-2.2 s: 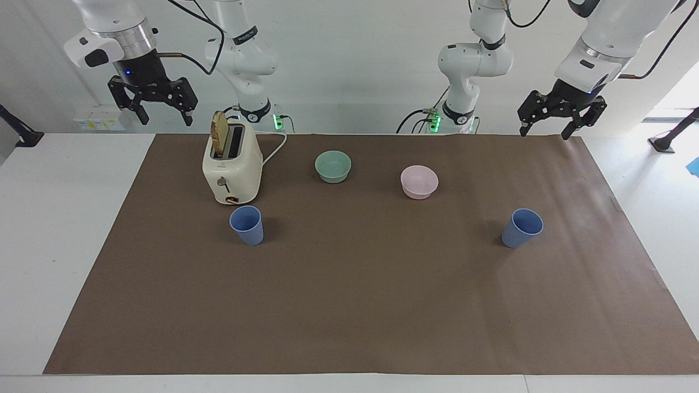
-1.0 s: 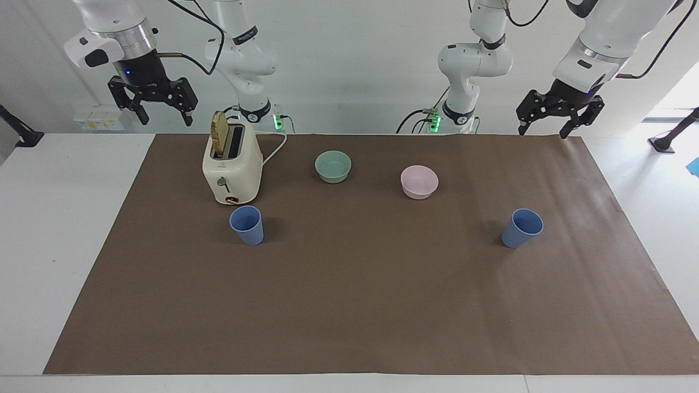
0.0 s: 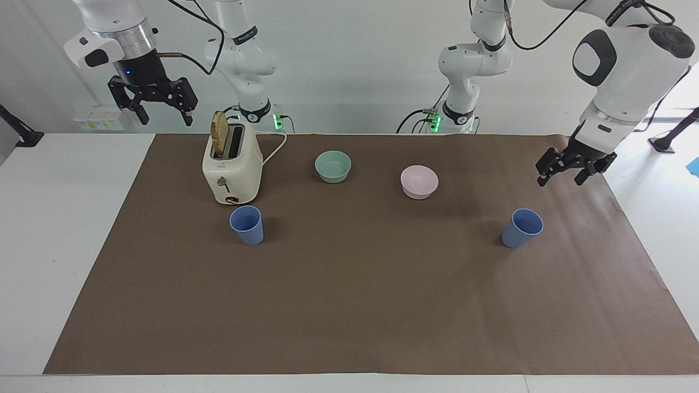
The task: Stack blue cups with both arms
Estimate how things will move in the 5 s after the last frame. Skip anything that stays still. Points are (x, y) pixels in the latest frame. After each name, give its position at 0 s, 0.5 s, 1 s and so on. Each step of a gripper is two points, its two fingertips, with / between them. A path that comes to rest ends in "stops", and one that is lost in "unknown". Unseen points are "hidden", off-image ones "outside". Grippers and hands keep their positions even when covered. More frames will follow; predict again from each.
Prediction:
blue cup: (522, 227) (522, 227) (522, 227) (521, 227) (530, 225) (486, 216) (410, 215) (373, 223) (363, 227) stops
robot's left gripper: (543, 184)/(578, 183) (536, 222)/(567, 219) (526, 223)/(554, 220) (534, 225)/(538, 224) (548, 224)/(549, 224) (504, 211)/(506, 210) (422, 207)/(424, 206) (384, 219)/(385, 219) (375, 223)/(376, 223) (373, 227)/(397, 222) (409, 222)/(440, 216)

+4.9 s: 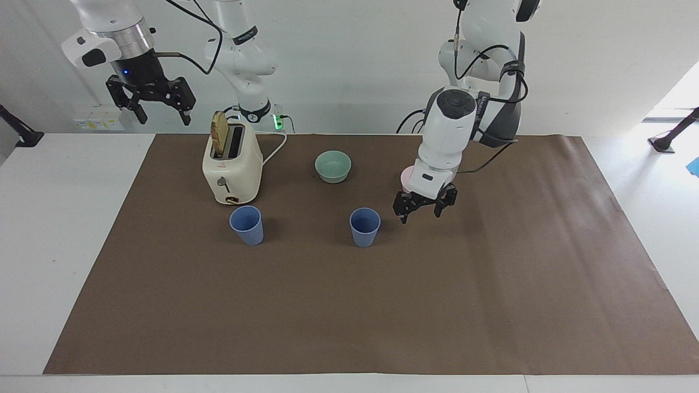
blue cup: (247, 224) (247, 224) (247, 224) (247, 224) (247, 224) (247, 224) (245, 222) (241, 218) (264, 207) (309, 198) (337, 194)
robot's left gripper: (404, 222)/(435, 216) (456, 213)/(490, 209) (502, 198)/(537, 197) (520, 180)/(556, 183) (530, 152)/(569, 155) (530, 141)/(571, 144) (530, 132)/(570, 135) (533, 128)/(573, 130) stops
robot's right gripper: (146, 121)/(186, 123) (161, 142)/(199, 143) (187, 192)/(222, 192) (206, 213)/(239, 212) (212, 223)/(243, 222) (219, 230)/(246, 229) (235, 231)/(239, 231) (231, 225)/(233, 225) (251, 211)/(253, 211) (296, 200)/(297, 200) (320, 194)/(322, 194)

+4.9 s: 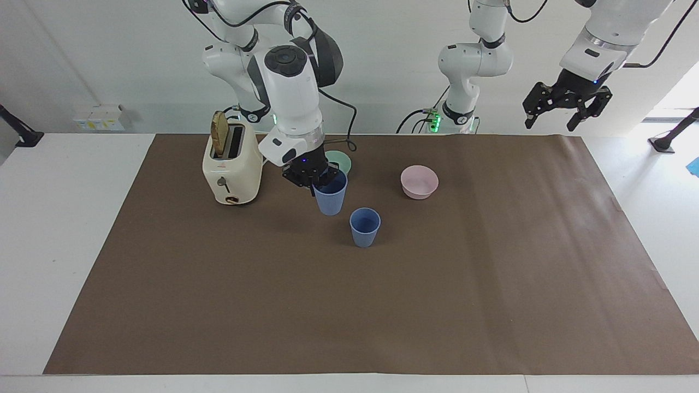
blue cup: (330, 192) (356, 198) (366, 207) (367, 209) (366, 209) (367, 212) (366, 214) (366, 220) stops
robot's right gripper: (315, 194)/(316, 194) (342, 200)/(343, 200) (351, 210)/(352, 210) (351, 211)/(352, 211) (351, 212)/(352, 212) (353, 216)/(355, 215) (352, 217)/(353, 217) (345, 217)/(359, 217) (338, 216)/(364, 216) (309, 205)/(344, 207) (274, 196)/(311, 197)

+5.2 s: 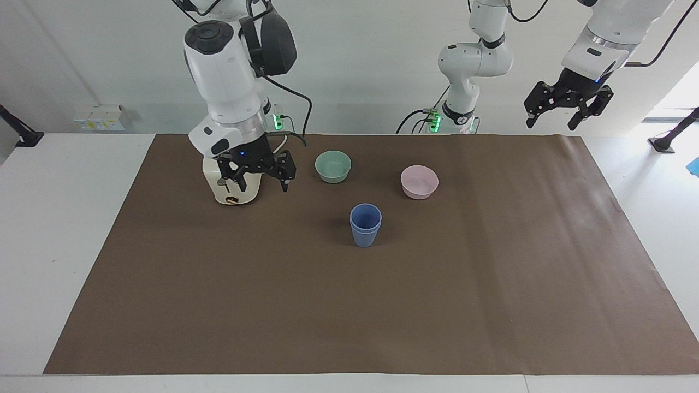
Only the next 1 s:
robot's right gripper: (246, 189)/(284, 189) (210, 167)/(250, 165) (174, 156)/(215, 153)

